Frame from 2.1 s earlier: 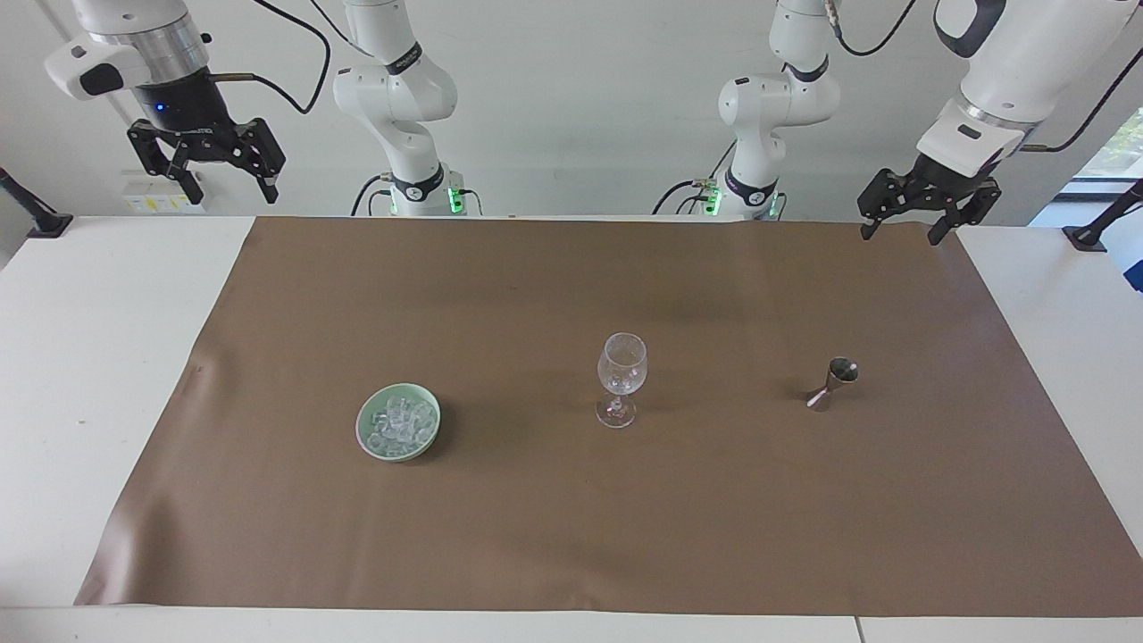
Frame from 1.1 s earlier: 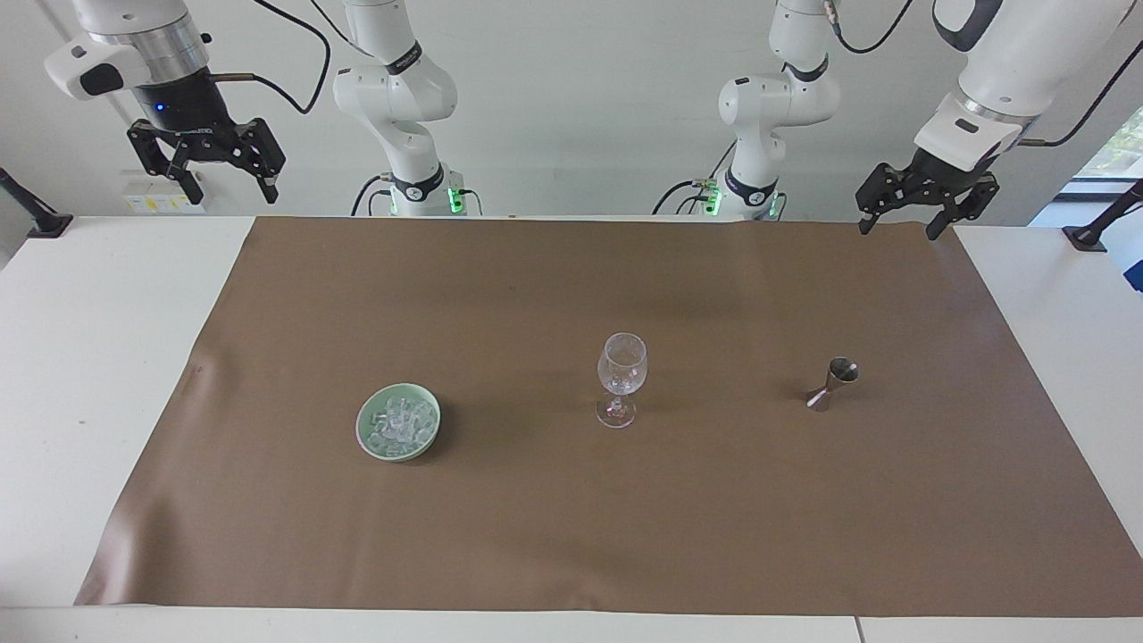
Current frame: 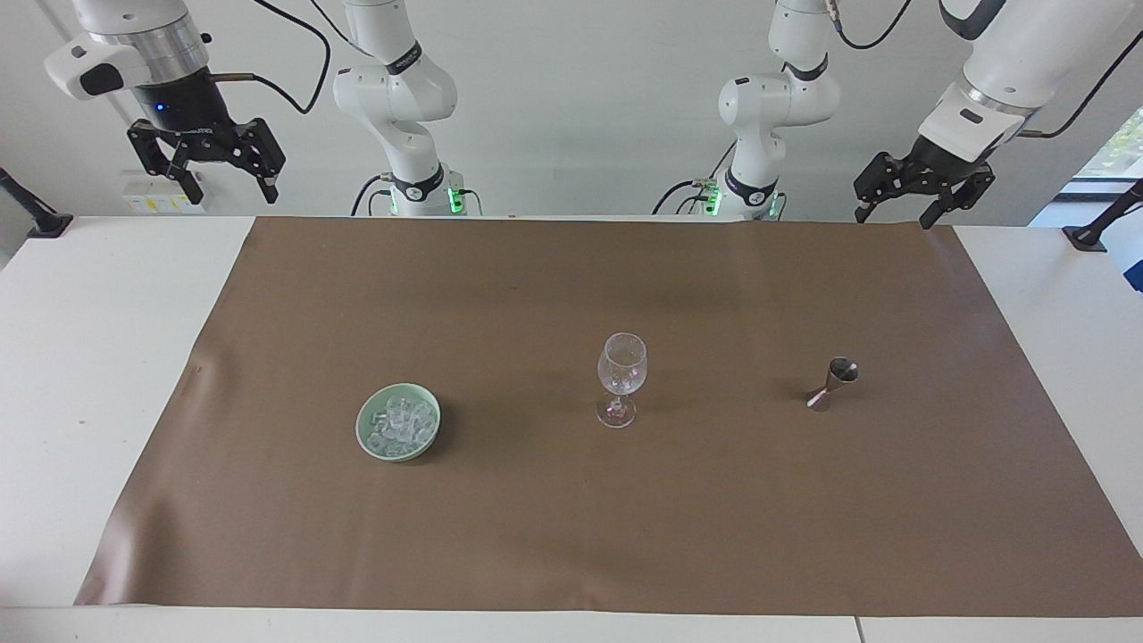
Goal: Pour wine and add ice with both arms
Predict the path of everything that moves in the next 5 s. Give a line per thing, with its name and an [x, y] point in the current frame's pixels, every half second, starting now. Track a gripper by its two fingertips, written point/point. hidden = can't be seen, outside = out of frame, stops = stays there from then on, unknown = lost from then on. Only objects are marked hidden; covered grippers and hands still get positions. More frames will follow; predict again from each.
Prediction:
robot's left gripper: [862, 215]/[922, 217] [851, 210]/[902, 203] [862, 230]/[897, 214] [877, 288]/[885, 257] [886, 314]/[878, 275] [899, 353]/[880, 311] [918, 366]/[893, 322] [918, 383]/[889, 338] [909, 393]/[877, 350] [891, 399]/[860, 358] [871, 404]/[841, 364]

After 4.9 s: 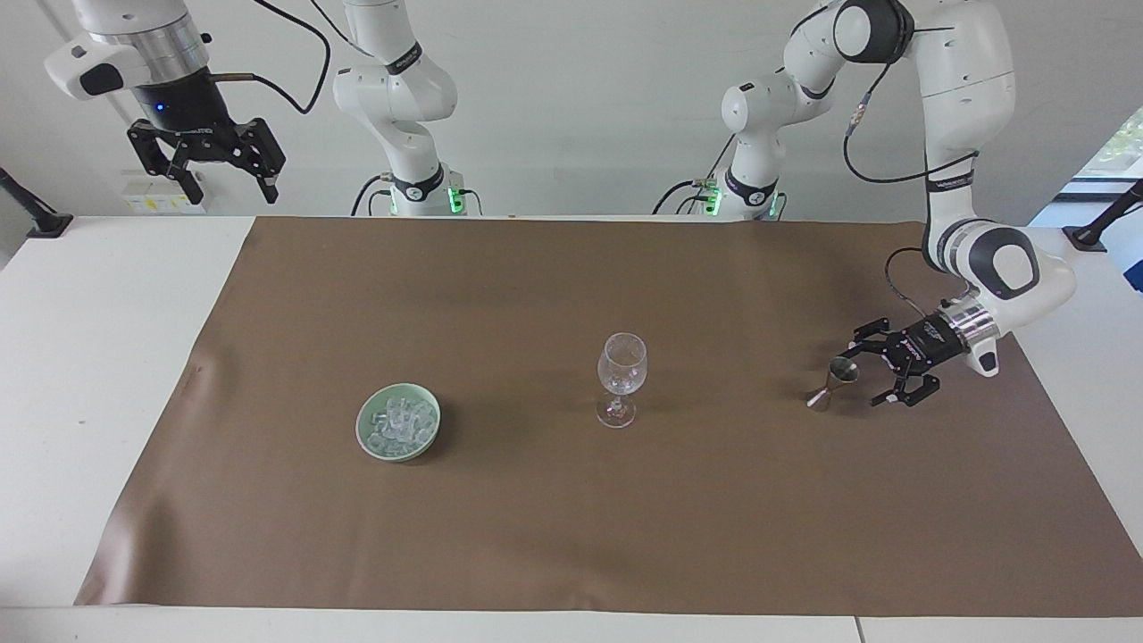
robot's left gripper: [874, 403]/[844, 363] [860, 407]/[831, 367] [850, 410]/[821, 371] [844, 413]/[814, 373] [843, 411]/[814, 372] [838, 409]/[813, 375] [835, 408]/[813, 378] [834, 407]/[814, 381] stops

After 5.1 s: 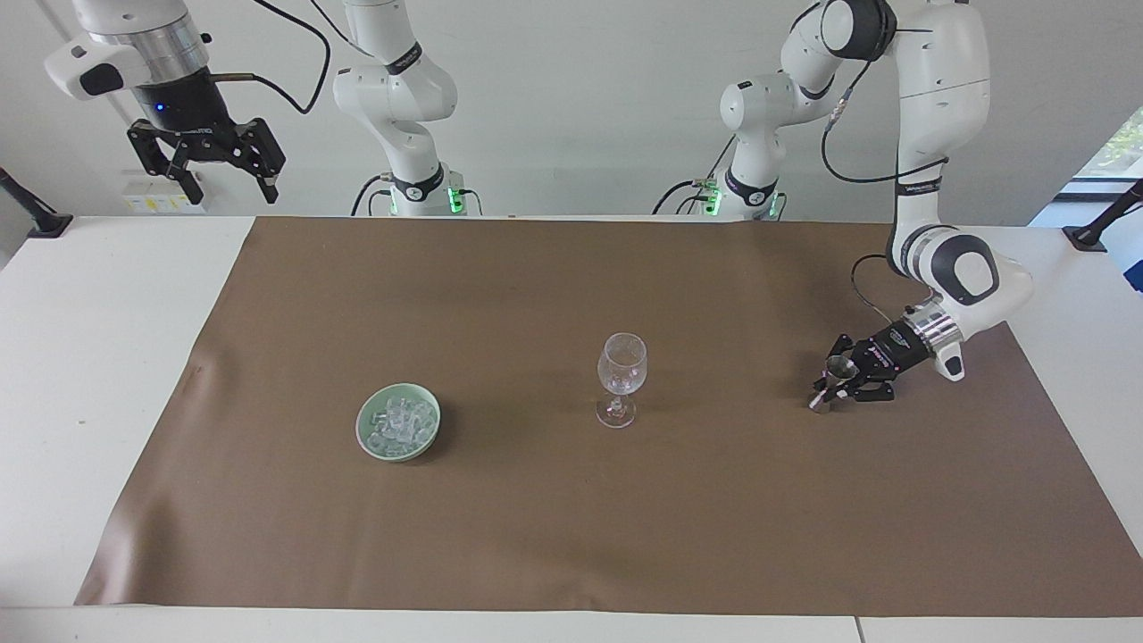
metal jigger: [831, 382] [831, 382] [831, 382] [831, 381] [825, 374] [819, 358] [797, 331] [742, 327] [703, 328] [689, 334] [679, 338]
robot's left gripper: [826, 400]/[818, 391] [826, 400]/[819, 391] [827, 400]/[820, 391] [827, 398]/[820, 389] [818, 390]/[811, 380] [809, 362]/[802, 351] [774, 339]/[768, 328] [737, 342]/[732, 331] [697, 346]/[692, 335] [688, 354]/[682, 344] [676, 360]/[670, 349]

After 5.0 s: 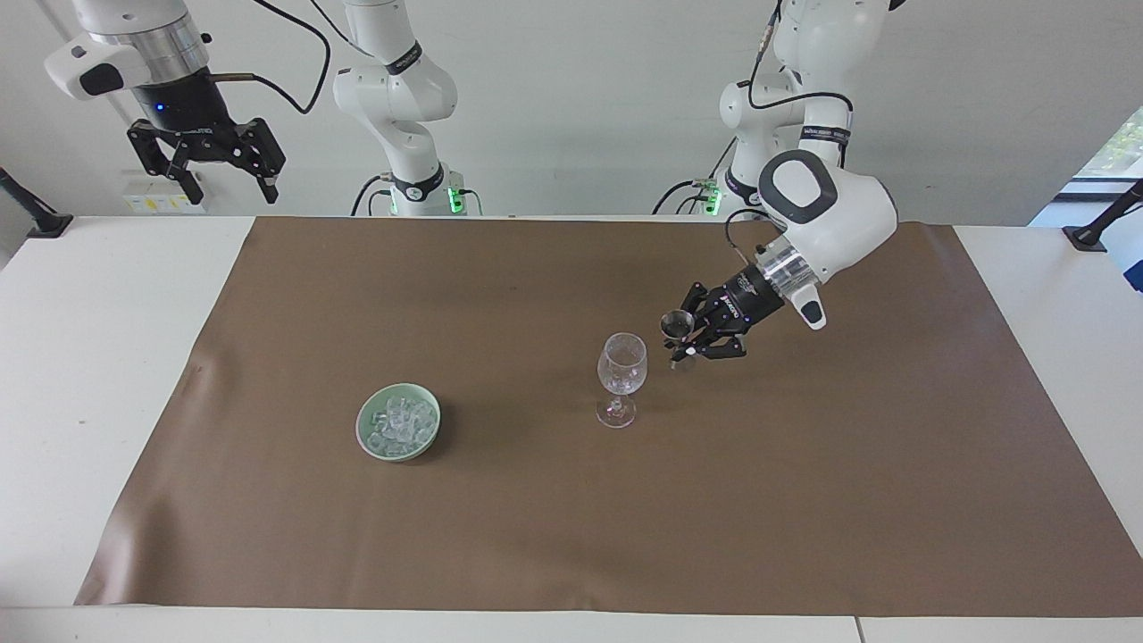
metal jigger: [679, 338] [670, 339] [666, 344] [664, 348] [664, 353] stops
robot's left gripper: [675, 360]/[670, 349] [666, 359]/[660, 349] [663, 366]/[657, 357] [661, 369]/[655, 360] [663, 374]/[656, 366] stops

